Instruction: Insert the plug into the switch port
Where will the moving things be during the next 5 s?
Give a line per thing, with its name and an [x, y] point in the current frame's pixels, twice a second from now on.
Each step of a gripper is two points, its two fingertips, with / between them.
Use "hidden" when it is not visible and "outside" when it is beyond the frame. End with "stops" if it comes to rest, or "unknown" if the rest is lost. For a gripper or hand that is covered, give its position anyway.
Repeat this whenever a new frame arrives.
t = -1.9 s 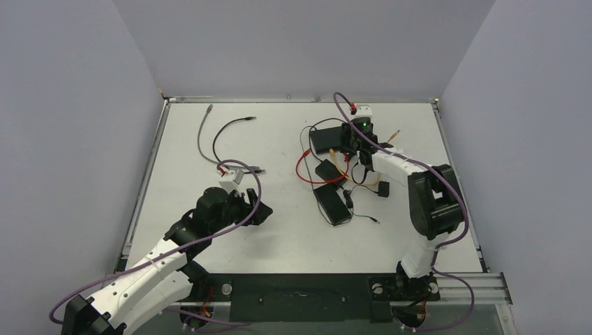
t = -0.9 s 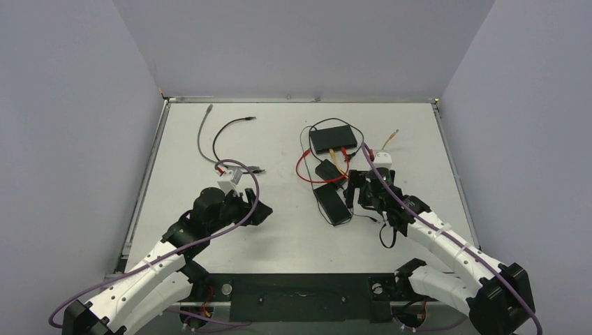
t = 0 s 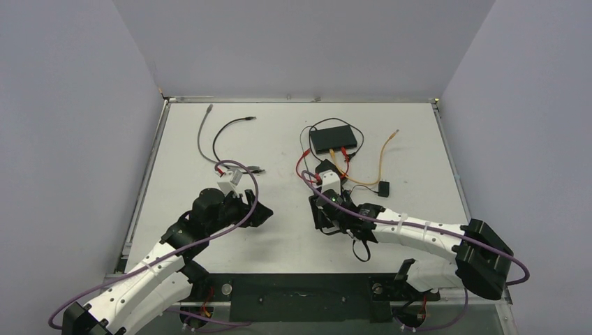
robot's right gripper: [316, 216]/[327, 213] [313, 218]/[322, 216] [314, 220]/[322, 217] [315, 218]/[323, 215] [318, 220]/[323, 218] [322, 219]/[322, 219] [332, 210]/[332, 210] [352, 184]/[352, 184] [330, 158]/[330, 158] [324, 166]/[338, 164] [360, 169]/[381, 173]

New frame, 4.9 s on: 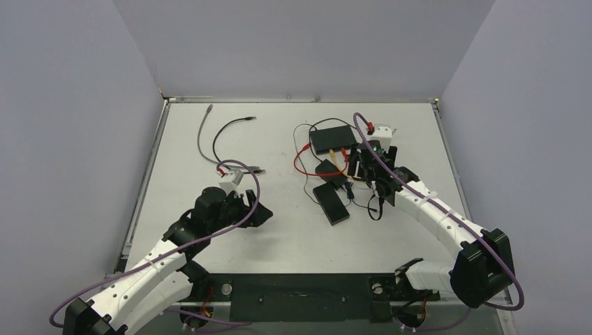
black wall adapter with cord and barrel plug: [370, 193] [370, 193] [370, 193] [370, 193] [375, 184] [377, 174] [360, 184] [333, 201] [342, 214] [352, 228] [358, 237]
robot's right gripper: [355, 166]/[376, 168] [384, 183]/[403, 191] [380, 186]/[397, 195] [380, 192]/[388, 195] [385, 183]/[391, 186] [388, 166]/[395, 169] [364, 175]/[371, 177] [321, 196]/[328, 197] [342, 216]/[350, 217] [356, 224]/[363, 225] [367, 224]/[374, 226]

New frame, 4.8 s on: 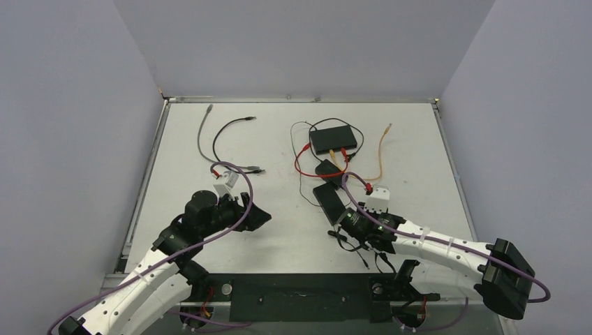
black wall adapter with cord and barrel plug: [358, 237] [358, 236] [357, 236] [357, 236] [357, 236] [356, 236] [348, 232] stops
robot's left gripper: [259, 215]/[270, 216] [260, 214]/[271, 216] [260, 215]/[271, 217] [260, 215]/[271, 216] [259, 215]/[271, 217] [259, 216]/[270, 217] [258, 216]/[269, 217] [254, 214]/[266, 215] [247, 205]/[260, 204] [247, 201]/[261, 201] [250, 200]/[263, 199]
robot's right gripper: [363, 225]/[370, 226] [367, 224]/[375, 227] [361, 221]/[378, 225] [352, 226]/[361, 226] [357, 248]/[357, 248] [343, 259]/[343, 259] [307, 247]/[307, 247] [297, 222]/[297, 222] [291, 210]/[298, 208] [307, 204]/[320, 200] [315, 221]/[324, 218]

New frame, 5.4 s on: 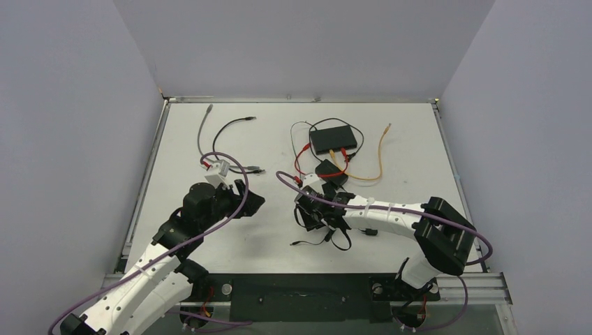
small black network switch: [330, 203] [328, 201] [330, 199] [334, 198] [335, 198] [335, 198] [326, 199] [300, 202] [274, 205] [267, 205] [267, 205]
robot's left gripper: [250, 199]/[263, 199] [250, 200]/[263, 199] [250, 199]/[263, 199] [250, 199]/[263, 198] [250, 199]/[263, 198] [251, 200]/[264, 199] [251, 199]/[263, 199] [248, 201]/[261, 201] [238, 202]/[252, 202] stops
robot's right gripper: [310, 222]/[320, 218] [315, 215]/[326, 211] [317, 210]/[329, 207] [324, 204]/[337, 201] [327, 203]/[347, 198] [327, 202]/[348, 196] [318, 208]/[340, 202] [291, 211]/[313, 208] [253, 217]/[275, 215] [267, 198]/[290, 194] [264, 179]/[284, 174]

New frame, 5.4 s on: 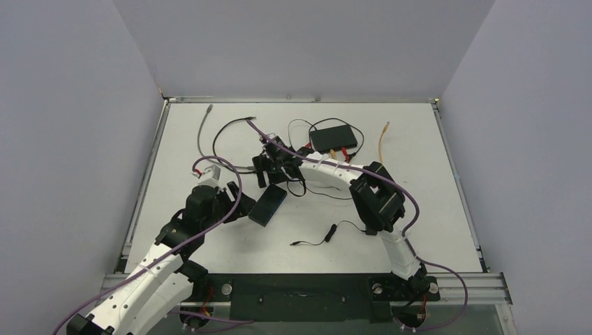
small black network switch: [267, 205] [268, 207] [271, 229] stops
robot's left gripper: [241, 206]/[254, 201] [243, 211]/[255, 207] [243, 213]/[255, 209] [246, 217]/[259, 213] [248, 213]/[261, 210] [250, 216]/[263, 213] stops
robot's right gripper: [260, 185]/[277, 180] [262, 194]/[279, 189] [267, 217]/[285, 211] [288, 209]/[311, 196] [303, 225]/[319, 205] [305, 248]/[307, 223] [303, 251]/[299, 231] [299, 249]/[296, 238] [299, 246]/[298, 239] [297, 246]/[296, 242] [297, 241]/[297, 241]

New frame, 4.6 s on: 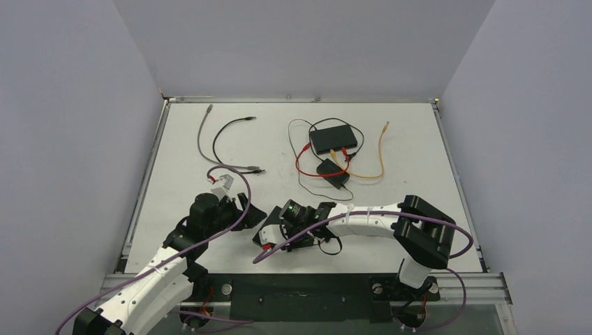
robot's left gripper: [254, 216]/[266, 214] [254, 217]/[266, 215] [253, 224]/[264, 221] [251, 239]/[262, 233] [256, 250]/[267, 243] [258, 244]/[269, 237] [254, 237]/[266, 231] [253, 231]/[266, 227] stops
robot's right gripper: [297, 245]/[296, 243] [300, 236]/[300, 236] [299, 218]/[299, 217] [296, 205]/[296, 205] [295, 205]/[295, 205] [292, 212]/[292, 212] [296, 223]/[296, 223] [299, 242]/[299, 242] [300, 244]/[300, 244] stops

